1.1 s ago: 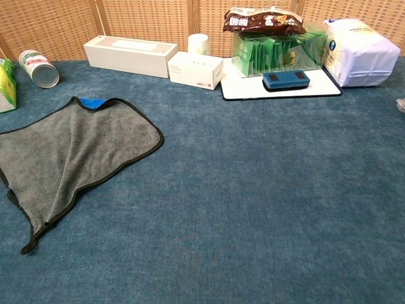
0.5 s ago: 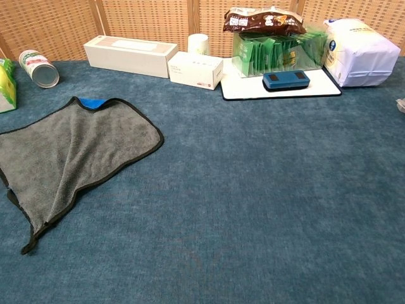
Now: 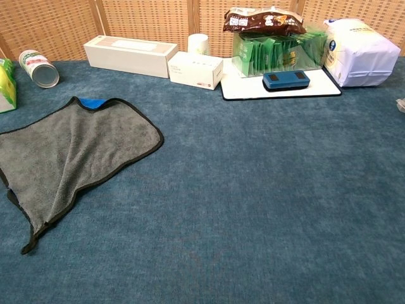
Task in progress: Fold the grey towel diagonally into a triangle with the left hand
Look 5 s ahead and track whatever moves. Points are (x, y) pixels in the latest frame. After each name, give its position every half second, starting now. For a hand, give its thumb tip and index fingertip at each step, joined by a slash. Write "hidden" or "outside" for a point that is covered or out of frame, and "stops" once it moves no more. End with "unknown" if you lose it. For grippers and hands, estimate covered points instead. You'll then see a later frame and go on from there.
five-fingered robot hand: outside (47, 99)/(61, 41) (75, 113)/(92, 63) (94, 117)/(111, 72) (96, 110)/(110, 76) (97, 105)/(107, 86) (97, 99)/(99, 92) (97, 96)/(99, 90) (99, 94)/(101, 89) (99, 95)/(101, 90) (82, 106)/(85, 100)

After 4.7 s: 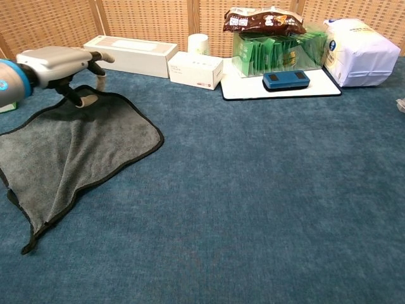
grey and blue towel: (67, 151) (65, 155) (63, 160) (62, 164) (60, 169) (60, 172) stops
five-fingered robot hand: (97, 97)/(100, 91) (69, 113)/(73, 108) (64, 134)/(68, 129) (59, 154)/(62, 149) (36, 175)/(41, 170) (28, 188)/(34, 184) (25, 199)/(46, 194) (22, 202)/(84, 158) (10, 168)/(61, 110) outside outside

